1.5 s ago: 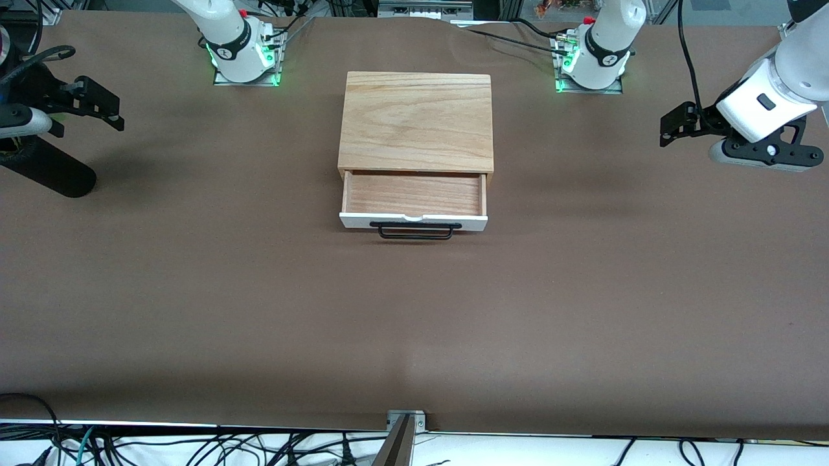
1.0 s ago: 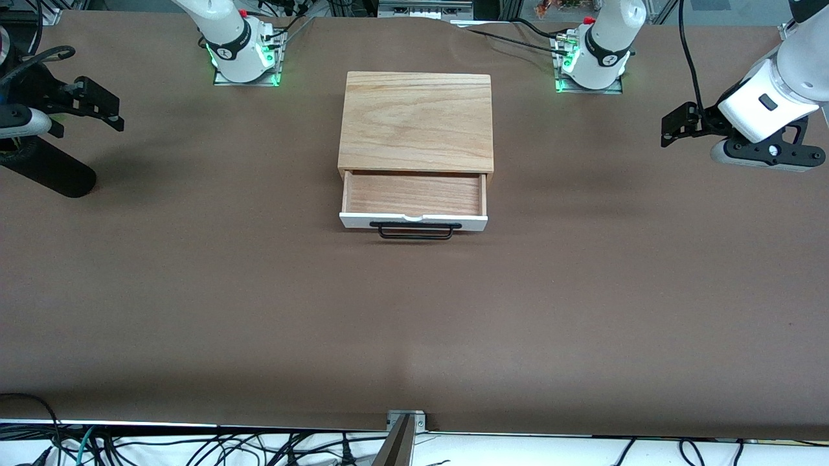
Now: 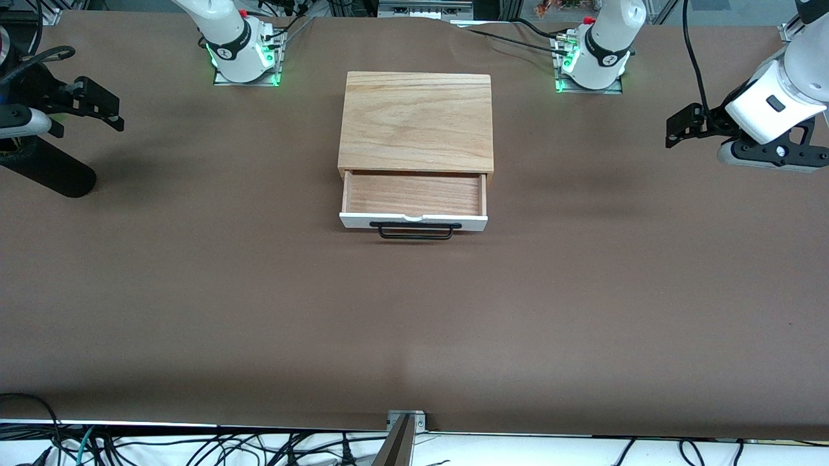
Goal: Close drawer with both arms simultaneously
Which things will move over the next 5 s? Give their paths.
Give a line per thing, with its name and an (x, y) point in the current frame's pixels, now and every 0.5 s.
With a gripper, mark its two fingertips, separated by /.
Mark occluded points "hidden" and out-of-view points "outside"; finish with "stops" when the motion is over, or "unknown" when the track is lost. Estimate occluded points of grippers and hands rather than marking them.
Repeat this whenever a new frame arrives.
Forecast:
robot's left gripper: (668, 142)/(720, 147) (668, 142)/(719, 147) (668, 142)/(719, 147) (668, 142)/(719, 147) (667, 141)/(718, 147) (640, 150)/(689, 158) (583, 185)/(628, 198) (536, 225)/(574, 237) (481, 233)/(515, 246) (459, 239)/(492, 252) (454, 238)/(487, 250)
robot's right gripper: (65, 133)/(119, 127) (65, 133)/(119, 127) (65, 133)/(120, 127) (65, 133)/(120, 127) (64, 138)/(119, 132) (68, 159)/(122, 153) (158, 206)/(200, 194) (266, 231)/(298, 219) (312, 245)/(341, 233) (322, 250)/(351, 239) (334, 252)/(362, 242)

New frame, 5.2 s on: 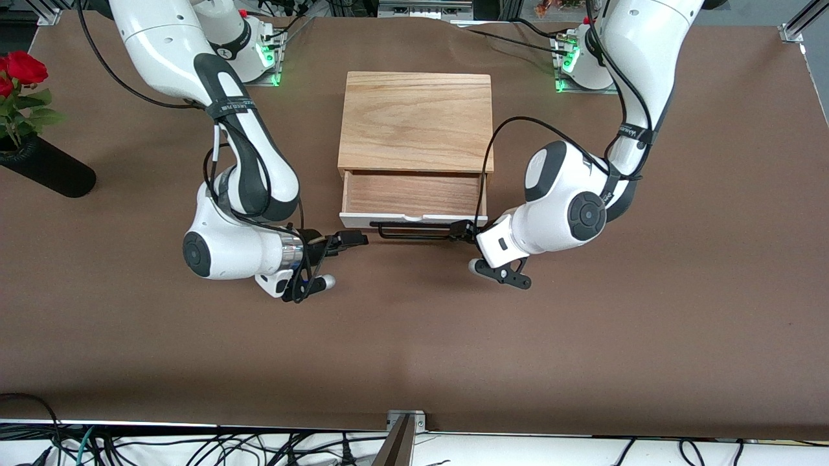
white-fronted wooden drawer: (414, 189) (414, 189) (414, 188) (414, 187) (414, 182) (414, 173) (415, 160) (416, 151) stops
robot's left gripper: (451, 236)/(484, 249) (447, 233)/(480, 246) (441, 227)/(473, 240) (439, 224)/(471, 237) (439, 220)/(470, 232) (437, 210)/(468, 223) (435, 195)/(466, 208) (444, 183)/(474, 196) (447, 178)/(477, 192) (451, 184)/(482, 198) (531, 227)/(567, 240)
robot's right gripper: (337, 251)/(365, 240) (339, 246)/(367, 236) (338, 237)/(365, 226) (337, 233)/(364, 222) (337, 228)/(364, 218) (339, 218)/(365, 208) (348, 201)/(373, 190) (350, 190)/(375, 179) (343, 191)/(367, 180) (327, 207)/(352, 196) (270, 241)/(299, 229)

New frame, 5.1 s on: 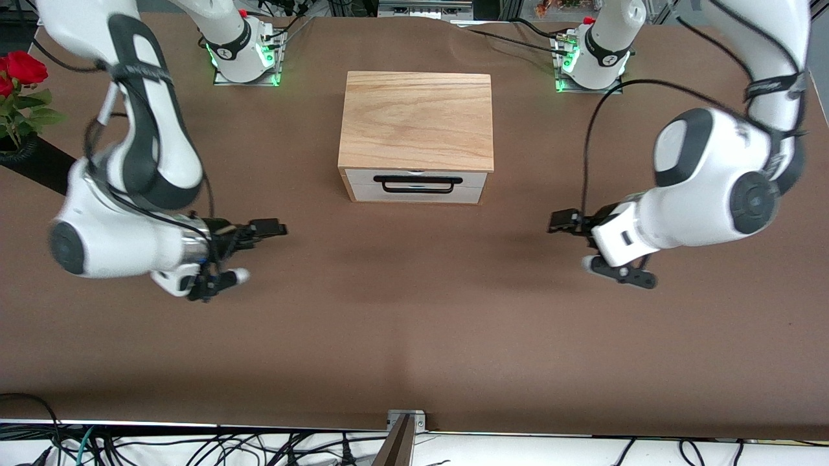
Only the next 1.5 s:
robot's left gripper: (546, 227)/(584, 240) (622, 208)/(669, 220) (673, 167)/(728, 176) (676, 161)/(730, 167)
robot's right gripper: (255, 242)/(286, 230) (141, 217)/(189, 200) (75, 165)/(131, 150) (66, 167)/(124, 154)

